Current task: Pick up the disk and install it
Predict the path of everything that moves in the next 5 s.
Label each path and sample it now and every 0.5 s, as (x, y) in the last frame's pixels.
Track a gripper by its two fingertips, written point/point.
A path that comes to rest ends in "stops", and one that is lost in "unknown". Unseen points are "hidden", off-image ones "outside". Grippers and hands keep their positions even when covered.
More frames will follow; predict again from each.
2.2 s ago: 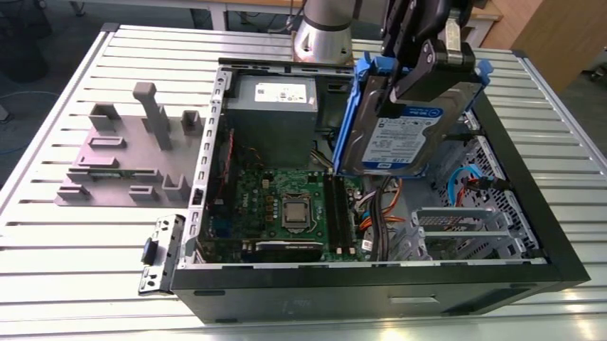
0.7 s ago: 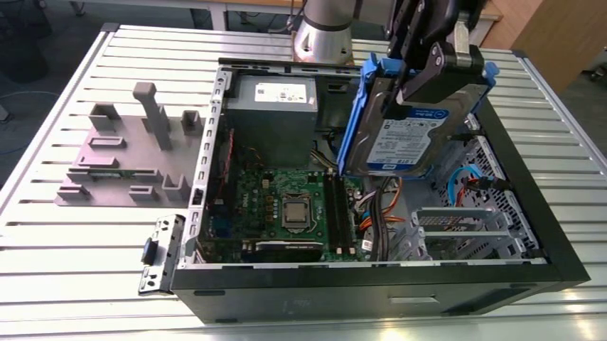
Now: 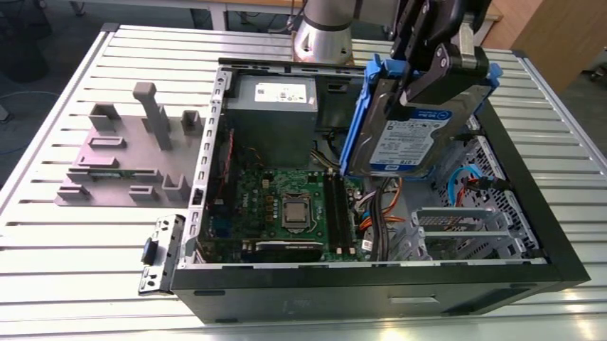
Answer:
hard drive in blue caddy: (410, 123) (413, 124) (415, 126) (417, 127) (419, 128) (421, 131) (422, 134) (423, 137) (424, 140) stops
gripper: (390, 94)/(395, 114) (392, 95)/(397, 115) (396, 96)/(401, 116) (398, 97)/(403, 117) (399, 99)/(405, 119) (401, 102)/(406, 122) (402, 105)/(407, 126) (403, 109)/(409, 130) (404, 112)/(410, 133) stops

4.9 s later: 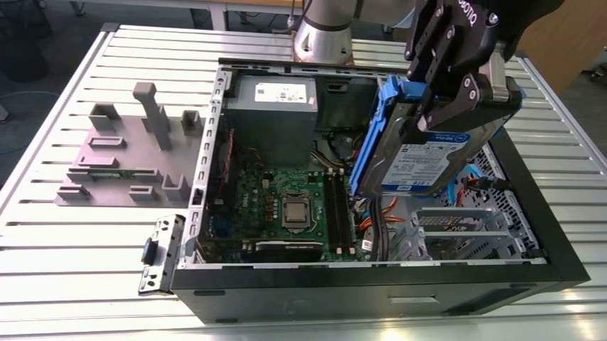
hard drive in blue caddy: (426, 144) (427, 146) (428, 149) (429, 151) (430, 154) (431, 157) (432, 160) (434, 164) (436, 168) (438, 172) (440, 175)
gripper: (405, 115)/(411, 137) (406, 117)/(412, 139) (407, 120)/(413, 142) (407, 122)/(413, 145) (408, 124)/(414, 147) (409, 127)/(415, 150) (410, 129)/(416, 153) (411, 132)/(417, 156) (412, 136)/(419, 160) (414, 140)/(420, 165) (415, 144)/(422, 170)

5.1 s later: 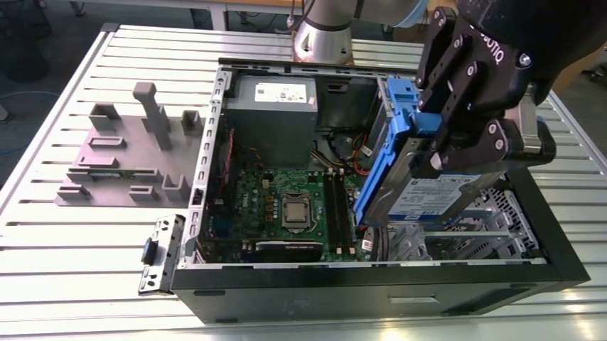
hard drive in blue caddy: (440, 176) (442, 180) (444, 184) (445, 188) (447, 192) (450, 198) (453, 202) (458, 201) (462, 200) (466, 200) (471, 199)
gripper: (415, 145)/(422, 170) (416, 148)/(423, 175) (418, 152)/(425, 179) (419, 156)/(426, 183) (420, 160)/(427, 187) (422, 164)/(429, 192) (424, 170)/(431, 199) (425, 175)/(433, 205) (427, 176)/(435, 206) (435, 172)/(443, 201) (443, 167)/(451, 196)

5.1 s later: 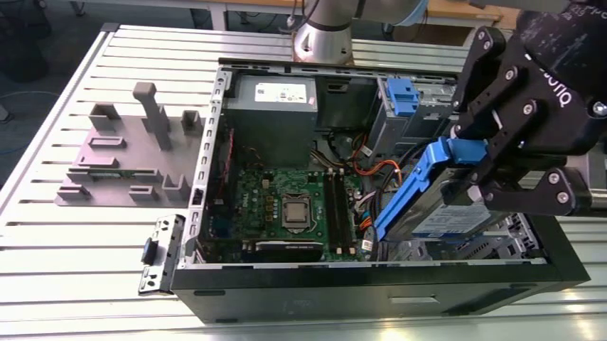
hard drive in blue caddy: (471, 199) (480, 199) (488, 199) (496, 199) (504, 197) (512, 195) (516, 194) stops
gripper: (446, 167)/(454, 196) (457, 167)/(466, 196) (467, 168)/(476, 197) (477, 168)/(487, 196) (487, 167)/(497, 195) (494, 164)/(504, 191) (500, 163)/(511, 189) stops

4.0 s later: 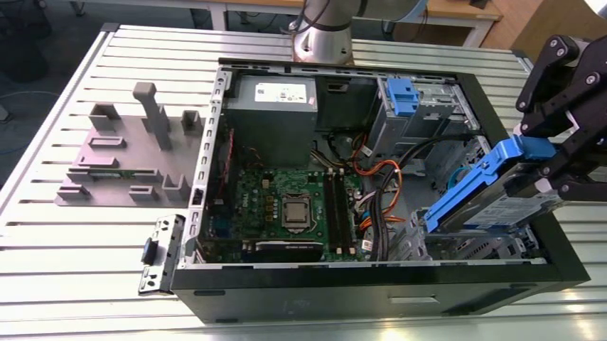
hard drive in blue caddy: (522, 194) (520, 192) (518, 191) (516, 189) (514, 189) (512, 189) (509, 189) (507, 190) (504, 192) (502, 194) (500, 196)
gripper: (505, 162)/(515, 189) (505, 162)/(515, 188) (503, 160)/(514, 186) (501, 157)/(512, 183) (500, 157)/(510, 183) (498, 157)/(508, 182) (495, 156)/(505, 181) (493, 158)/(502, 183) (490, 160)/(499, 185) (488, 163)/(497, 187) (487, 164)/(495, 189)

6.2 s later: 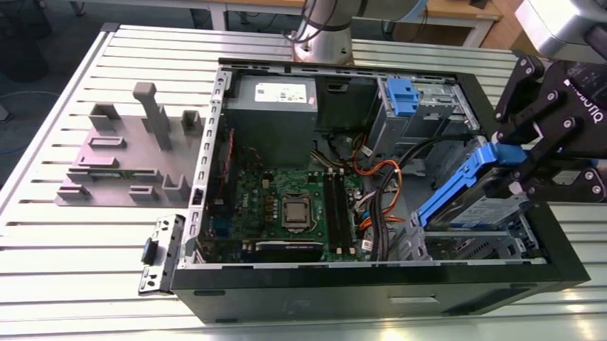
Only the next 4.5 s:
hard drive in blue caddy: (499, 197) (498, 197) (497, 198) (494, 200) (493, 201) (493, 201) (490, 204) (476, 214) (463, 224) (450, 234)

